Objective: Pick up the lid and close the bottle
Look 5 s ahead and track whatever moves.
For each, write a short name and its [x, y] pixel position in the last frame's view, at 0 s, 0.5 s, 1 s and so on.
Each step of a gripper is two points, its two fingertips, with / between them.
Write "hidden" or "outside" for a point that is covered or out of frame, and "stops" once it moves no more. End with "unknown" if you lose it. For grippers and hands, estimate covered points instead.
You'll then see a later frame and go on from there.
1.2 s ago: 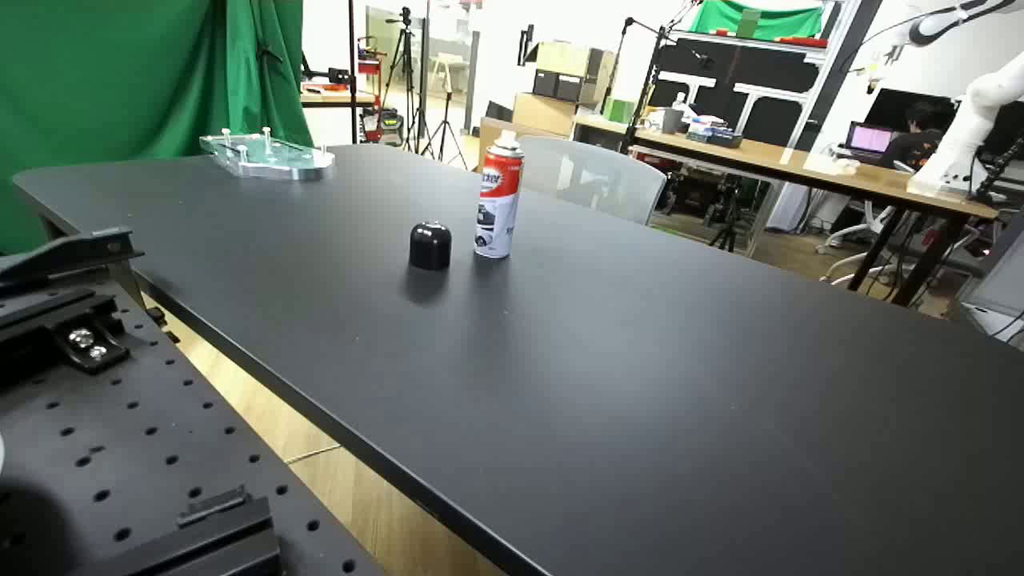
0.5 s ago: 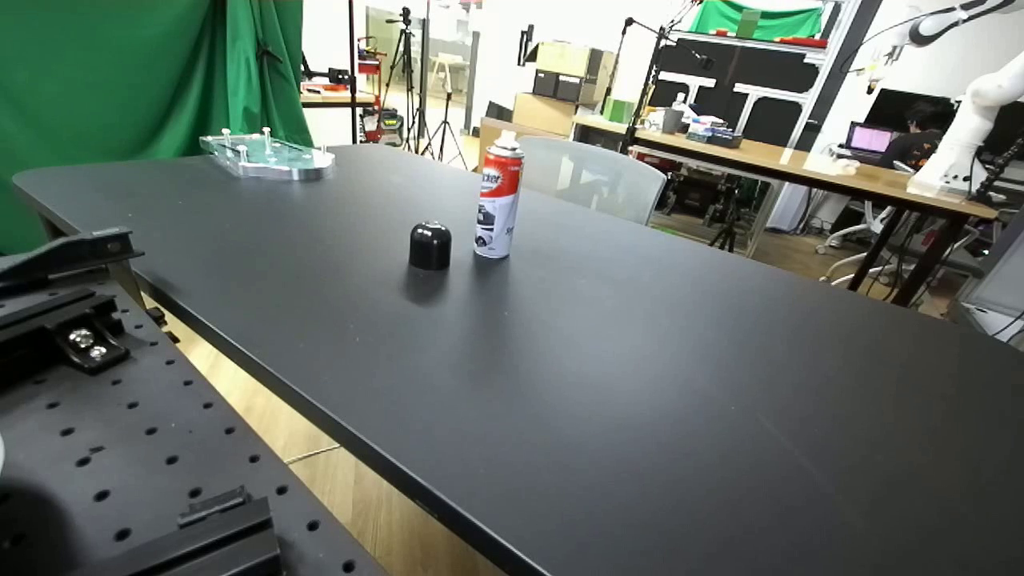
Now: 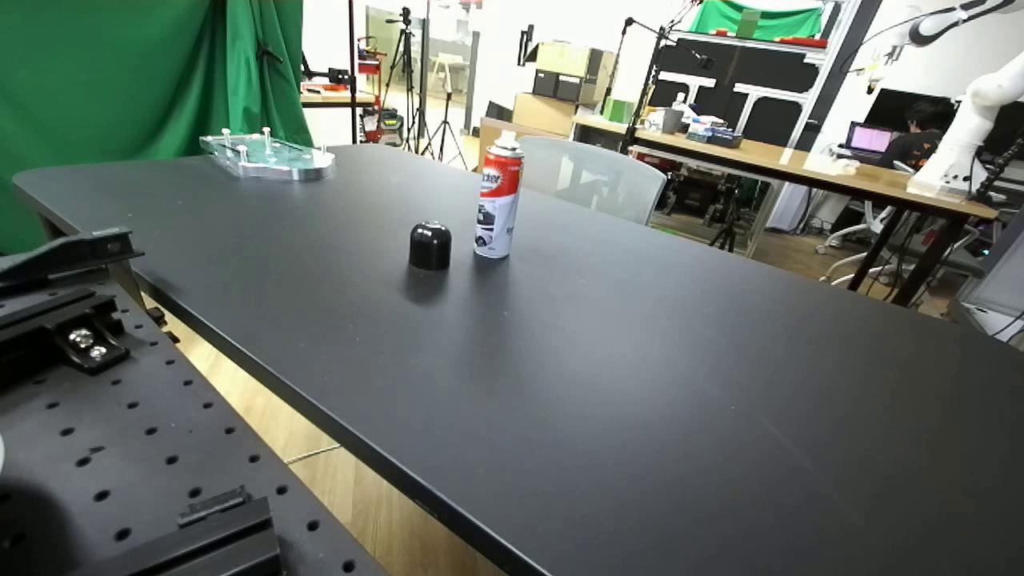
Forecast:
black lid: [430, 245] [430, 245] [430, 245] [430, 245] [430, 245] [430, 245] [430, 245] [430, 245] [435, 229] [446, 169] [461, 113]
gripper: outside outside [443, 57]/[380, 47] [444, 81]/[380, 71] [458, 158]/[393, 148] [452, 205]/[391, 192] [449, 236]/[390, 221] [448, 252]/[404, 239] [449, 240]/[415, 231] [461, 171]/[425, 165] [474, 114]/[437, 105]

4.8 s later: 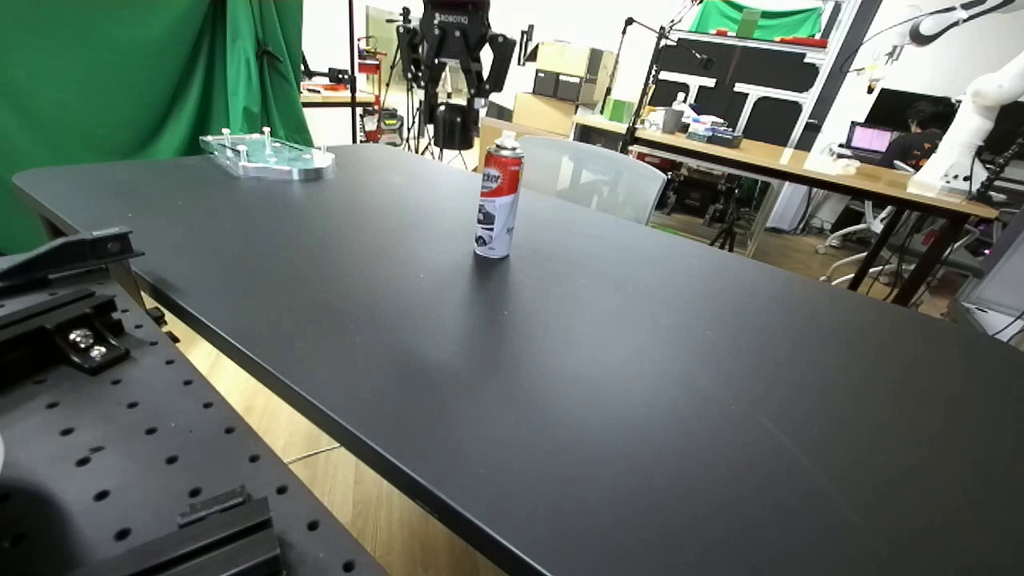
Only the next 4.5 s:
black lid: [454, 126] [472, 94] [491, 80] [509, 104] [516, 117] [511, 116] [509, 120] [508, 124] stops
gripper: [470, 132]/[433, 125] [489, 100]/[451, 88] [506, 87]/[469, 76] [530, 115]/[493, 106] [533, 122]/[497, 115] [527, 120]/[490, 113] [522, 124]/[486, 117] [522, 131]/[485, 125] [524, 135]/[489, 129] [525, 138]/[479, 128]

